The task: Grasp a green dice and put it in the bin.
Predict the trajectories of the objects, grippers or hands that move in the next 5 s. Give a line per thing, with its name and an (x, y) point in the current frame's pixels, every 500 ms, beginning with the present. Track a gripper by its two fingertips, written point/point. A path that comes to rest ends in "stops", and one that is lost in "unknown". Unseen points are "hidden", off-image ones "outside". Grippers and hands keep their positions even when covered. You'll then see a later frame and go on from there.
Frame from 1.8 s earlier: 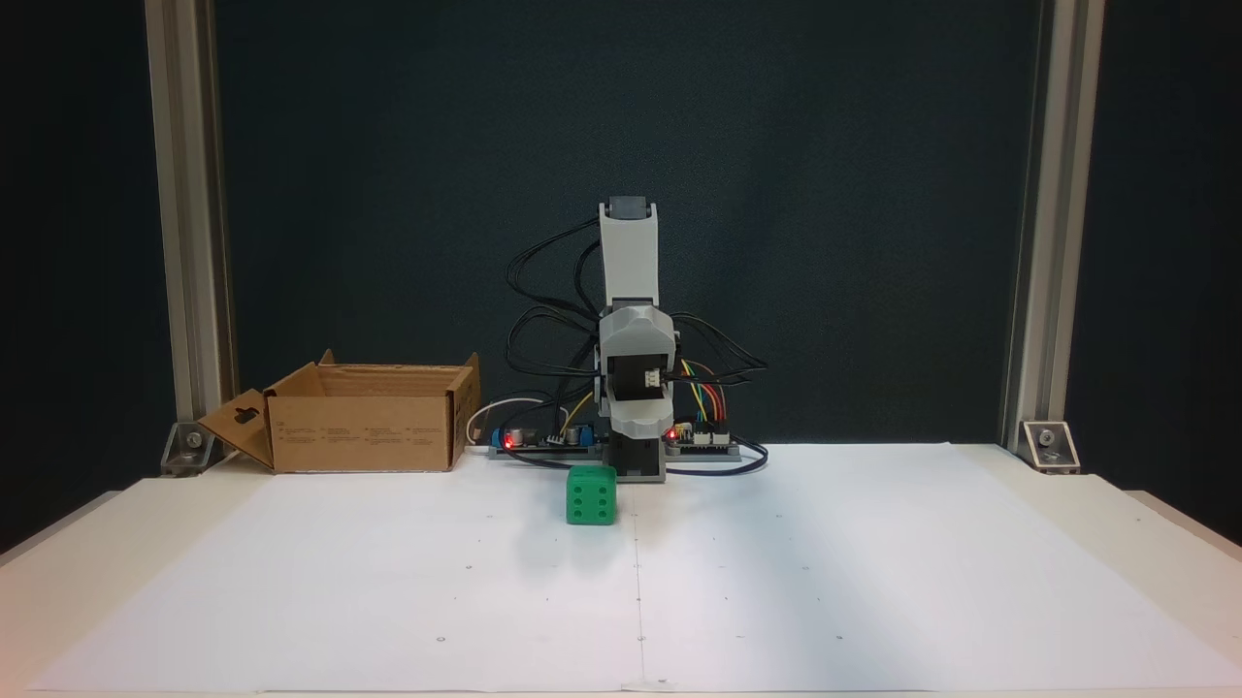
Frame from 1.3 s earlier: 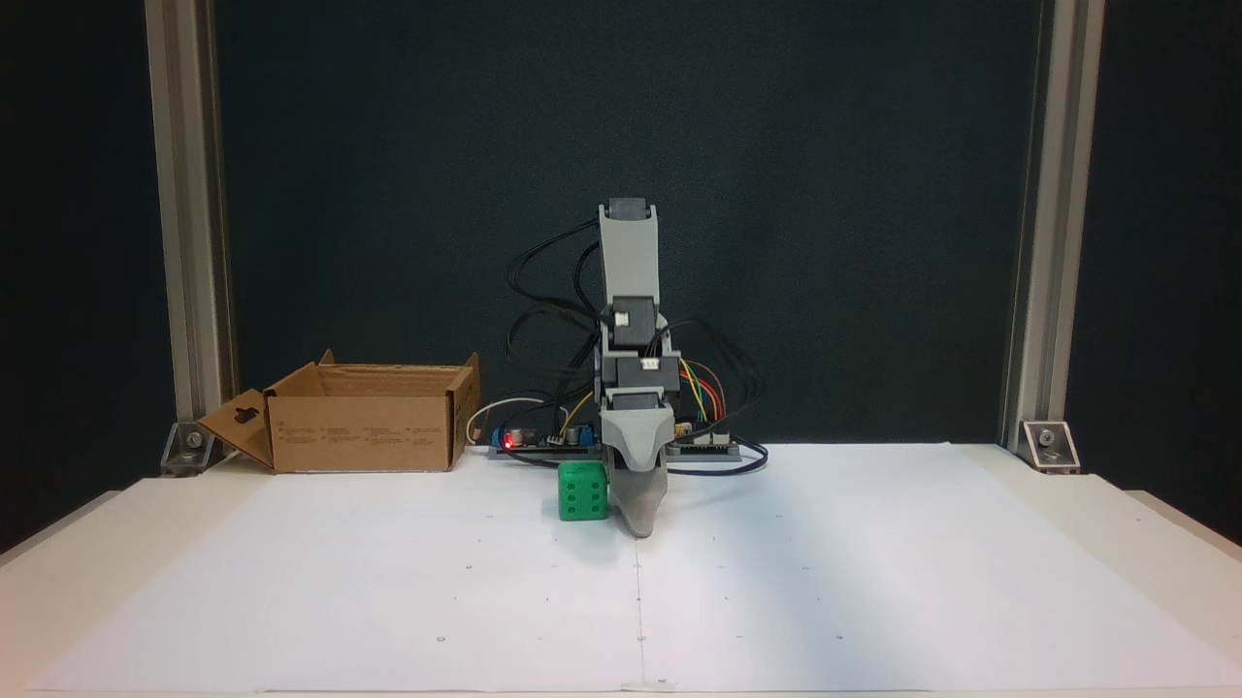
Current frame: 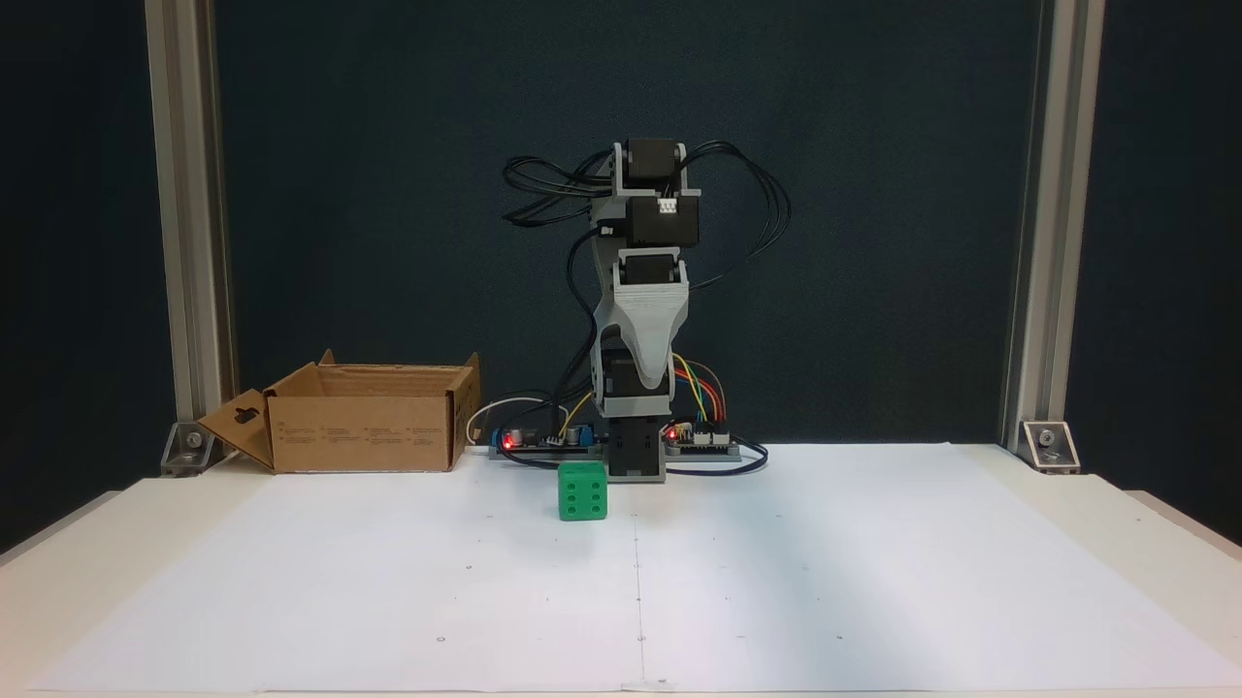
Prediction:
grey robot gripper: (654, 384)/(650, 384) (623, 394)/(623, 392) (596, 392)/(602, 390) (572, 396)/(581, 393) (554, 402)/(566, 398) (573, 417)/(582, 412) (589, 447)/(596, 438) (584, 469)/(592, 458) (582, 483)/(592, 469) (576, 496)/(588, 479) (579, 510)/(591, 489)

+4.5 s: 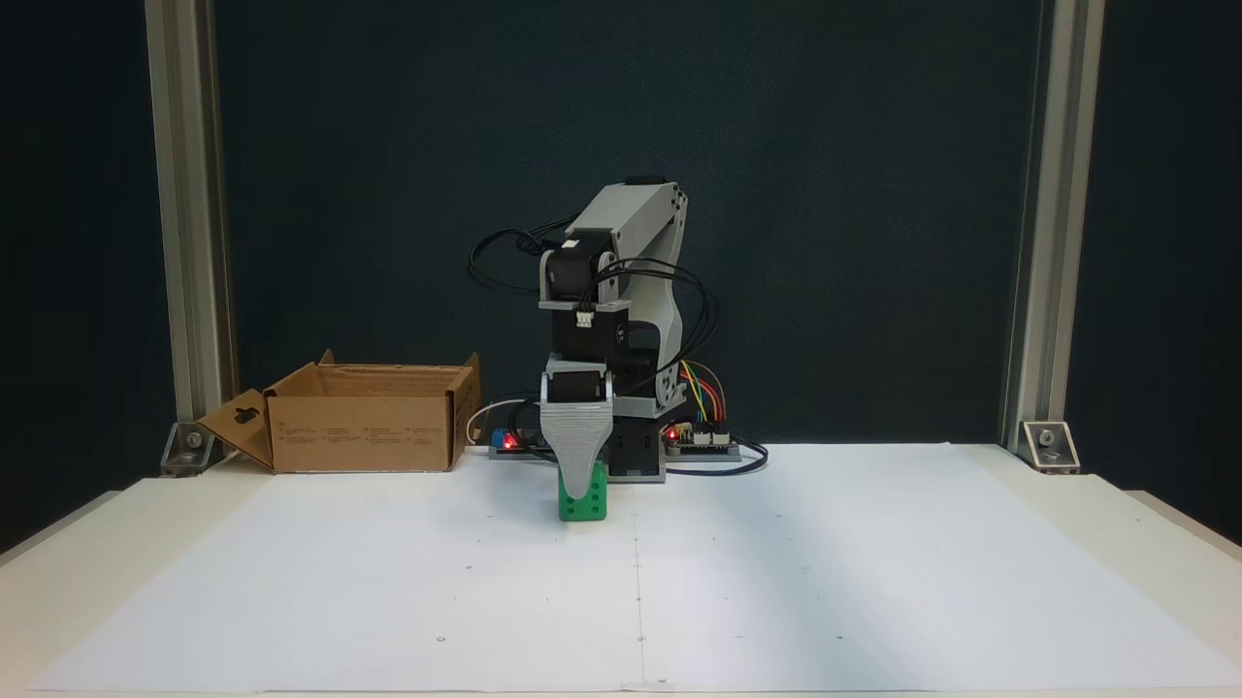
green dice: (582, 491) (582, 491) (582, 491) (582, 491) (582, 491) (582, 491) (581, 489) (558, 422) (526, 342) (476, 299) (402, 292)
grey robot gripper: (576, 496)/(588, 479) (579, 510)/(591, 489) (582, 523)/(594, 498) (576, 523)/(590, 498) (570, 523)/(586, 498) (565, 523)/(584, 498) (566, 522)/(585, 498) (543, 452)/(566, 438) (503, 366)/(538, 361) (438, 314)/(489, 323) (362, 300)/(421, 318)

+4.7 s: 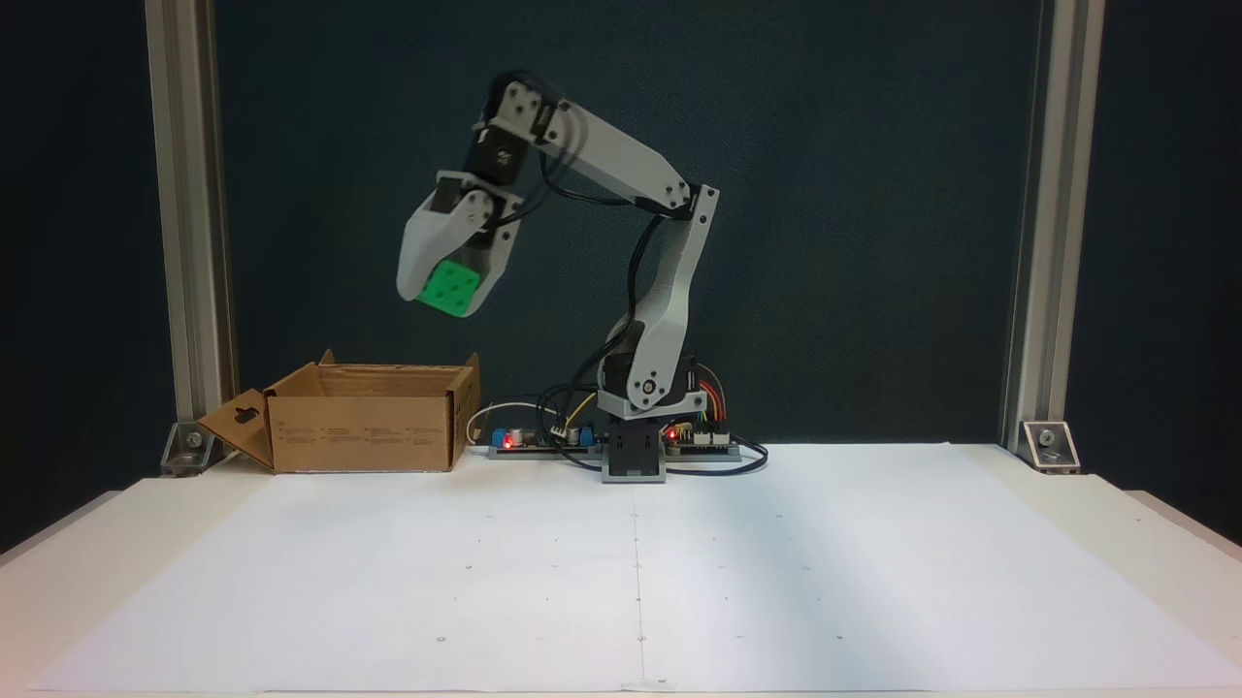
green dice: (450, 287) (371, 295) hidden hidden hidden hidden hidden hidden hidden hidden hidden
grey robot gripper: (406, 297)/(464, 314) (334, 302)/(392, 320) (313, 286)/(373, 316) (292, 270)/(354, 312) (272, 254)/(336, 308) (457, 224)/(505, 314) (549, 225)/(581, 332) (578, 248)/(596, 358) (596, 313)/(606, 417) (597, 376)/(608, 474) (601, 333)/(611, 440)

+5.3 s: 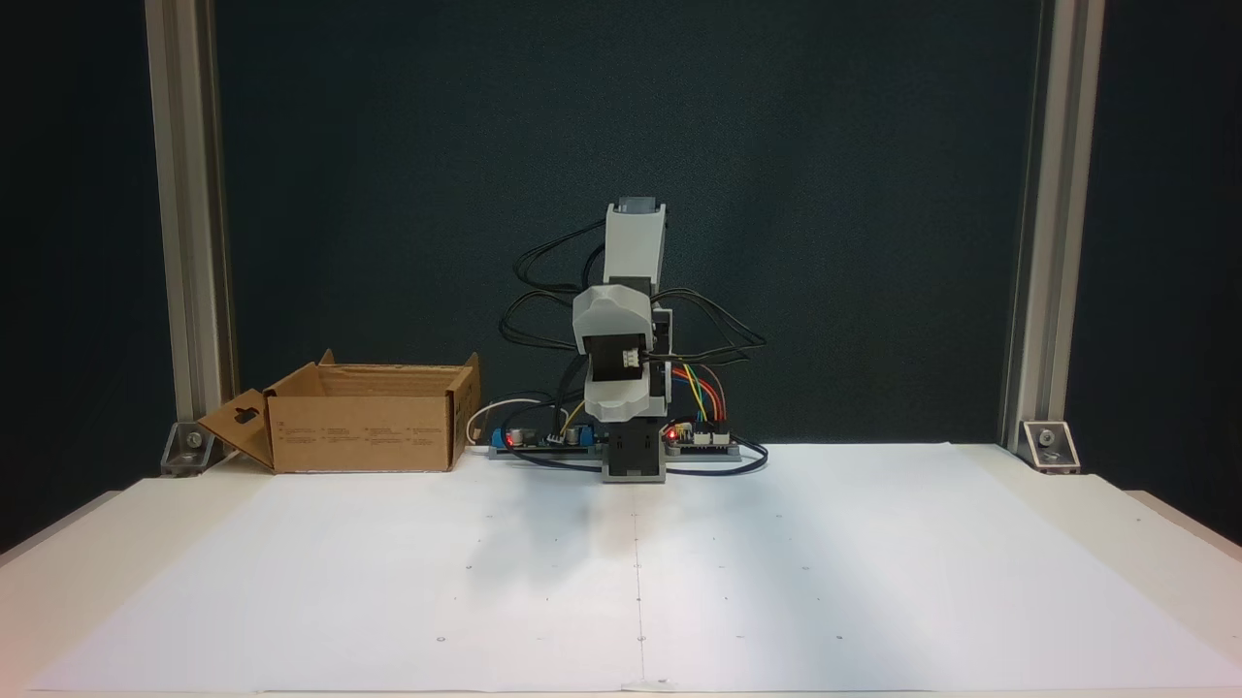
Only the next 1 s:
grey robot gripper: (605, 301)/(613, 405) (609, 320)/(617, 421) (627, 355)/(631, 465)

